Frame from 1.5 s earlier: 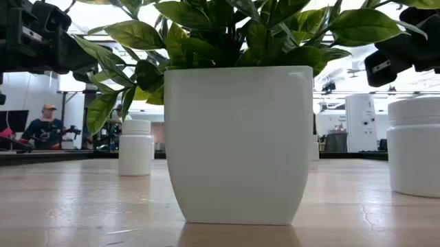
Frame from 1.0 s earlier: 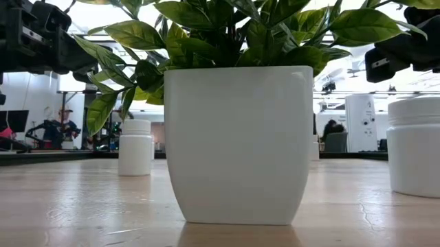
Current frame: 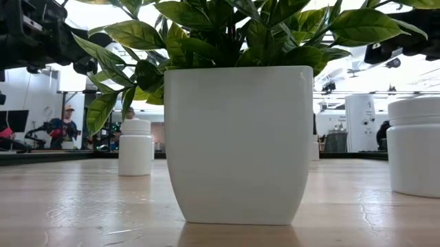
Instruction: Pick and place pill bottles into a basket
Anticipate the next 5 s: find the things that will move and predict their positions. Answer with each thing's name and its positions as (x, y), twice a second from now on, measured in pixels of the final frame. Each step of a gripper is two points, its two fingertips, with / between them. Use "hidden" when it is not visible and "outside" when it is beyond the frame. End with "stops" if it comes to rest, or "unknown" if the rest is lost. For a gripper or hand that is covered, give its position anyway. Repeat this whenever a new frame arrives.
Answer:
left gripper: (88, 71)/(108, 39) (88, 71)/(108, 39) (88, 71)/(108, 39) (88, 73)/(109, 42) (89, 77)/(109, 47) (89, 77)/(109, 47) (89, 77)/(109, 47) (90, 79)/(110, 50) (90, 80)/(111, 52) stops
right gripper: (368, 60)/(366, 38) (361, 39)/(360, 21) (353, 18)/(354, 3) outside outside outside outside (304, 25)/(317, 15) (296, 32)/(311, 23) (291, 35)/(307, 28) (287, 42)/(303, 35)

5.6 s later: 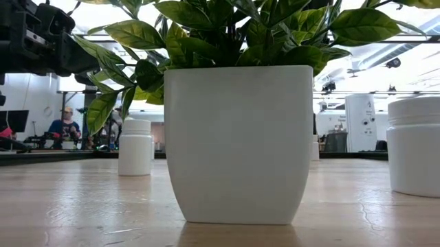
right gripper: (284, 55)/(302, 49) (287, 83)/(306, 79) (291, 112)/(309, 109) (293, 127)/(312, 124) (295, 132)/(313, 129) (297, 138)/(314, 133) (298, 139)/(314, 135) (296, 135)/(312, 131) (296, 136)/(313, 132) (299, 139)/(315, 135) (303, 141)/(318, 135)

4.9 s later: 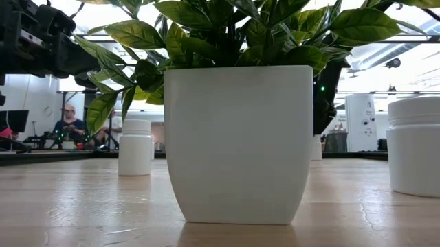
right gripper: (302, 141)/(318, 135) (303, 141)/(319, 135) (304, 141)/(318, 136) (306, 140)/(316, 137) (307, 138)/(316, 134) (290, 102)/(301, 98) (273, 76)/(285, 73) (259, 72)/(272, 69) (247, 74)/(259, 70) (235, 77)/(247, 74) (227, 84)/(240, 80)

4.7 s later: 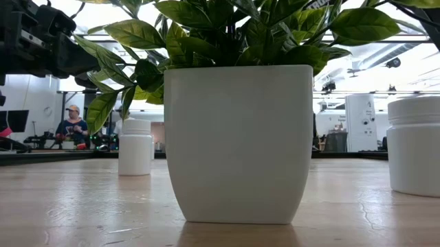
right gripper: (230, 79)/(243, 75) (226, 87)/(238, 83) (221, 94)/(233, 91) (219, 97)/(234, 94) (217, 99)/(237, 96) (217, 96)/(238, 92) (219, 91)/(239, 88) (220, 87)/(240, 83) (236, 84)/(255, 78) (255, 81)/(274, 74) (275, 79)/(292, 69)

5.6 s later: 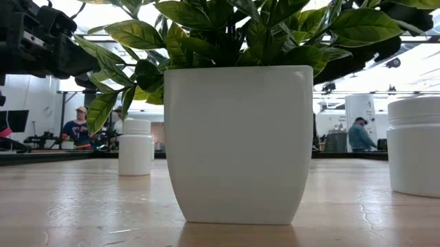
left gripper: (90, 84)/(111, 57) (91, 72)/(106, 54) (96, 63)/(103, 53) (97, 66)/(104, 54) (89, 64)/(98, 48) (86, 67)/(96, 43) (85, 70)/(95, 39) stops
right gripper: (299, 86)/(309, 73) (301, 86)/(311, 73) (302, 85)/(312, 71) (302, 86)/(312, 72) (305, 86)/(312, 72) (316, 88)/(314, 75) (326, 89)/(317, 75) (326, 83)/(318, 68) (324, 77)/(316, 60) (321, 61)/(311, 45) (324, 43)/(314, 30)

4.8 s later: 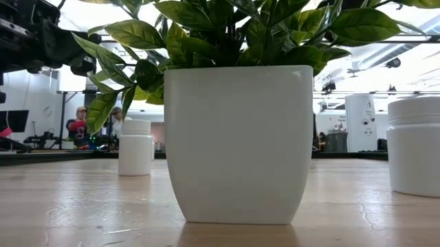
right gripper: (318, 45)/(308, 31) (334, 40)/(323, 28) (362, 34)/(349, 25) (392, 63)/(382, 59) (382, 33)/(367, 28) (400, 47)/(387, 43) (427, 71)/(416, 68) (434, 95)/(416, 91) (437, 120)/(408, 113) (437, 119)/(398, 116) (436, 118)/(387, 118)

